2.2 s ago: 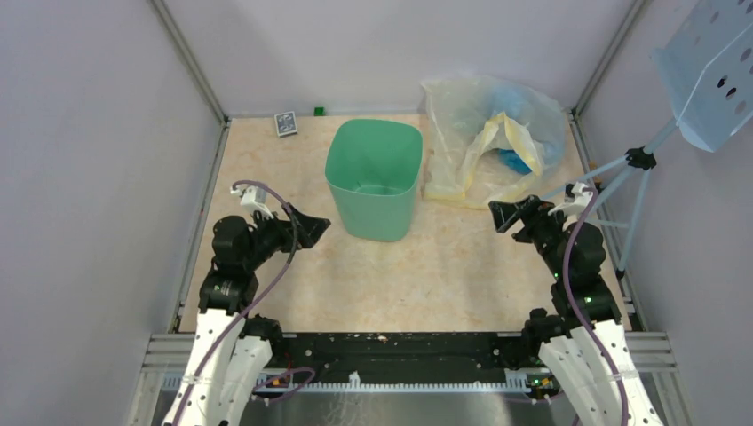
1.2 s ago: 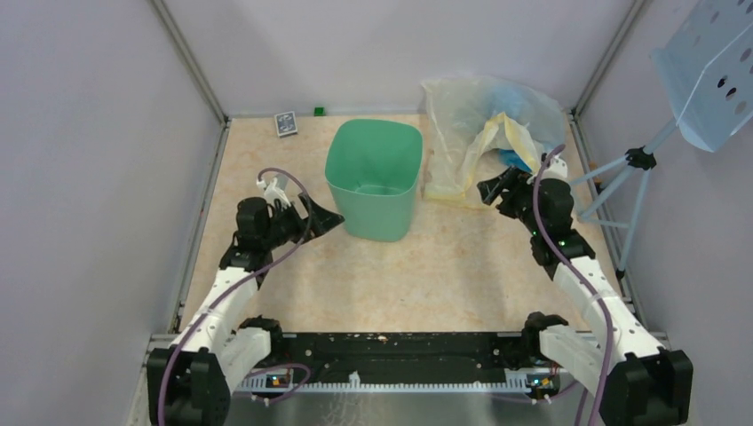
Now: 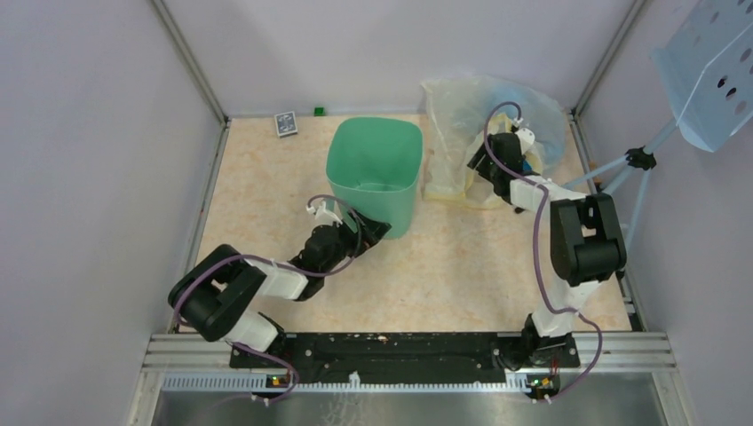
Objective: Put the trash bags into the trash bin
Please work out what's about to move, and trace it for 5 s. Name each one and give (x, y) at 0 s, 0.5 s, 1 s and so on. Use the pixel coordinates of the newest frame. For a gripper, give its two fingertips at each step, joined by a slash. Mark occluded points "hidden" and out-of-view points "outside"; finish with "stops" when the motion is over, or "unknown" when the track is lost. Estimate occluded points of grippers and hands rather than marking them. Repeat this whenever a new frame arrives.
green trash bin: (375, 177) (368, 151) stops
clear bag with yellow rim: (489, 141) (488, 143) (484, 155) (479, 167) (477, 168) (482, 164) (488, 165) (483, 164) (474, 169) (475, 174) (475, 176)
blue trash bag: (520, 155) (522, 159) hidden hidden hidden hidden hidden hidden hidden (479, 172) (481, 177)
black trash bag: hidden hidden hidden hidden hidden hidden hidden (454, 164) (453, 168) (459, 171) (469, 173)
robot's left gripper: (371, 236)/(388, 224) (352, 207)/(368, 192) (376, 211)/(399, 213) (397, 219)/(421, 238) (428, 207)/(428, 207) (451, 183)/(451, 183) (448, 183)/(448, 183) (436, 181)/(436, 181) (422, 194)/(422, 194) (428, 207)/(428, 207) (430, 220)/(430, 220)
robot's right gripper: (473, 160)/(491, 170) (464, 168)/(464, 168) (436, 180)/(436, 180) (424, 194)/(424, 194) (432, 190)/(439, 189) (469, 217)/(470, 217) (456, 214)/(456, 214) (439, 210)/(440, 210) (462, 189)/(462, 189) (482, 176)/(502, 179) (492, 178)/(510, 188)

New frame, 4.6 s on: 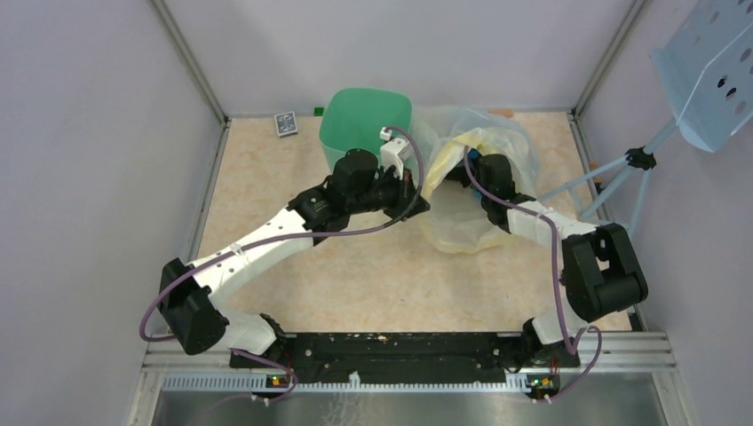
clear bag with yellow rim: (475, 175) (475, 177) (486, 177) (512, 192) (509, 206) (500, 212) (492, 216) (493, 218) (493, 218) (494, 219) (486, 224)
blue trash bag: (479, 172) (482, 179) (478, 197) (472, 215) (464, 230) (460, 239) (468, 217) (432, 242) (409, 249) (401, 247) (386, 248)
black trash bag: (460, 172) (473, 173) hidden (473, 222) (469, 210) (467, 206) (470, 220) (470, 219) (467, 219) (466, 219) (467, 226)
robot's left gripper: (429, 206)/(429, 206) (433, 223)/(433, 223) (444, 223)/(444, 223) (446, 215)/(446, 215) (440, 187)/(440, 187) (451, 144)/(451, 144) (442, 175)/(442, 175) (448, 180)/(448, 180) (448, 168)/(448, 168) (446, 164)/(446, 164) (429, 178)/(429, 178)
robot's right gripper: (485, 176)/(504, 182) (499, 183)/(502, 185) (472, 182)/(473, 182) (477, 200)/(477, 200) (461, 241)/(462, 241) (455, 259)/(455, 259) (455, 213)/(455, 213) (426, 244)/(426, 244) (429, 252)/(437, 243) (440, 195)/(447, 178) (501, 193)/(541, 203)

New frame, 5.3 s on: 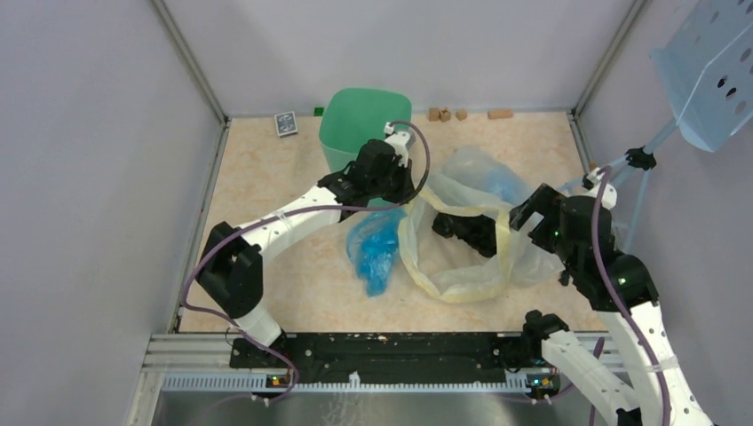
clear bag with yellow rim: (479, 227) (467, 224) (461, 208) (475, 150) (486, 115) (487, 132) (488, 149) stops
blue trash bag: (375, 248) (366, 253) (366, 255) (376, 257) (384, 258) (385, 259) (386, 260) (385, 261) (384, 257) (389, 226) (402, 225)
black trash bag: (467, 232) (469, 239) (435, 219) hidden hidden hidden hidden hidden hidden hidden hidden
robot's left gripper: (415, 192)/(415, 192) (399, 204)/(399, 204) (395, 200)/(395, 200) (433, 168)/(433, 168) (466, 132)/(481, 139) (422, 181)/(452, 201) (364, 240)/(387, 252) (367, 240)/(383, 248) (377, 249)/(377, 250) (378, 222)/(378, 222) (395, 214)/(395, 214)
robot's right gripper: (513, 210)/(547, 229) (486, 234)/(492, 239) (449, 180)/(450, 180) (463, 83)/(463, 83) (495, 60)/(517, 68) (473, 139)/(508, 142) (434, 242)/(449, 240) (417, 260)/(433, 267) (412, 246)/(426, 257) (419, 225)/(432, 229) (428, 232)/(441, 231)

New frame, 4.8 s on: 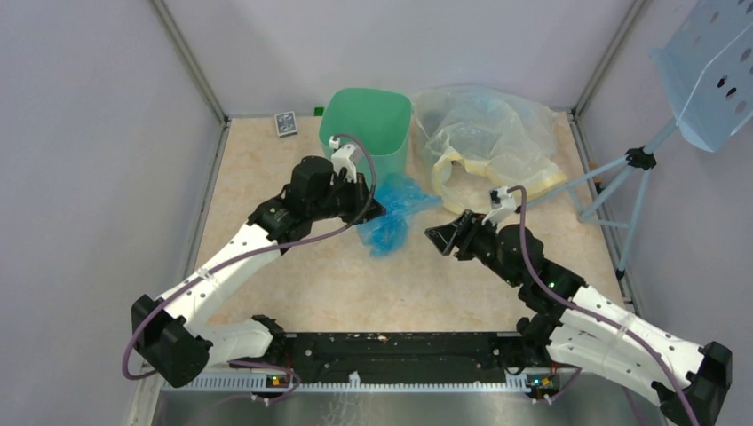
blue trash bag: (393, 213) (417, 243) (413, 249) (406, 249) (390, 246) (394, 249) (392, 254) (391, 253) (390, 253) (390, 254) (394, 260)
robot's left gripper: (385, 210)/(385, 210) (404, 229)/(404, 229) (393, 239)/(393, 239) (385, 245)/(385, 245) (352, 245)/(352, 245) (364, 256)/(364, 256) (363, 274)/(363, 274) (361, 281)/(361, 281) (354, 290)/(356, 290) (343, 265)/(359, 263) (355, 224)/(379, 227)
robot's right gripper: (428, 229)/(443, 229) (424, 230)/(436, 230) (441, 231)/(442, 231) (442, 236)/(442, 236) (484, 216)/(484, 216) (423, 235)/(434, 233) (387, 269)/(399, 266) (380, 269)/(380, 269) (411, 279)/(411, 279) (405, 272)/(415, 270) (387, 249)/(403, 246)

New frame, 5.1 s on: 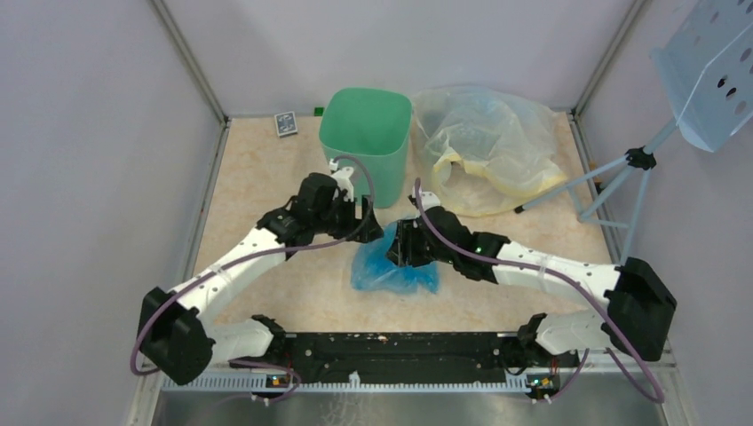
blue trash bag: (394, 260) (386, 267) (389, 272) (390, 262) (391, 248) (390, 250) (389, 255) (387, 253) (381, 249) stops
robot's left gripper: (359, 231)/(383, 234) (359, 271)/(359, 271) (368, 270)/(368, 270) (368, 274)/(368, 274) (348, 273)/(348, 273) (340, 264)/(340, 264) (351, 264)/(351, 264) (352, 262)/(353, 262) (324, 248)/(350, 245) (311, 246)/(336, 241) (328, 247)/(349, 242)
robot's right gripper: (387, 254)/(400, 252) (412, 290)/(412, 290) (396, 271)/(409, 267) (400, 288)/(400, 287) (429, 260)/(429, 260) (452, 272)/(456, 271) (420, 269)/(438, 258) (409, 253)/(411, 251) (398, 229)/(398, 229) (392, 233)/(392, 233) (391, 236)/(391, 236)

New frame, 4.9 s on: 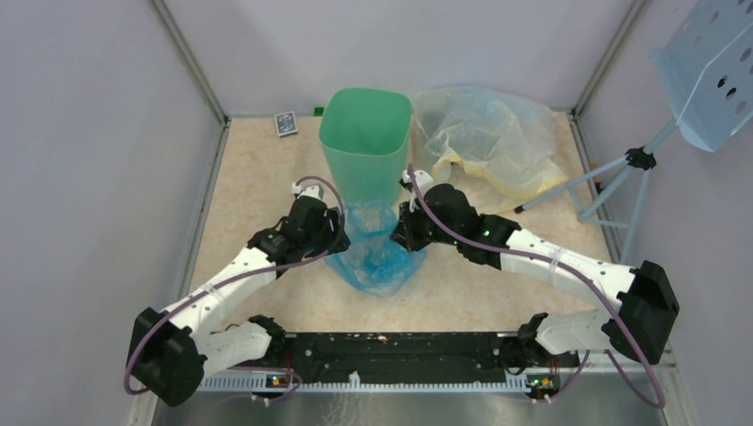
blue trash bag: (375, 249) (379, 234) (350, 129) (378, 219) (393, 231) (397, 230) (391, 190) (372, 124) (360, 93) (358, 96) (358, 105)
robot's left gripper: (327, 246)/(349, 241) (339, 245)/(339, 245) (286, 83)/(286, 83) (355, 291)/(355, 291) (351, 213)/(351, 213) (348, 225)/(348, 225) (319, 169)/(319, 169) (273, 71)/(273, 71) (305, 45)/(305, 45) (312, 46)/(312, 46) (328, 59)/(328, 59)
robot's right gripper: (391, 236)/(391, 236) (399, 233)/(399, 233) (425, 63)/(425, 62) (440, 276)/(440, 276) (438, 187)/(438, 187) (456, 197)/(457, 197) (443, 166)/(443, 166) (427, 53)/(427, 53) (408, 28)/(408, 28) (400, 55)/(400, 55) (397, 73)/(397, 73)

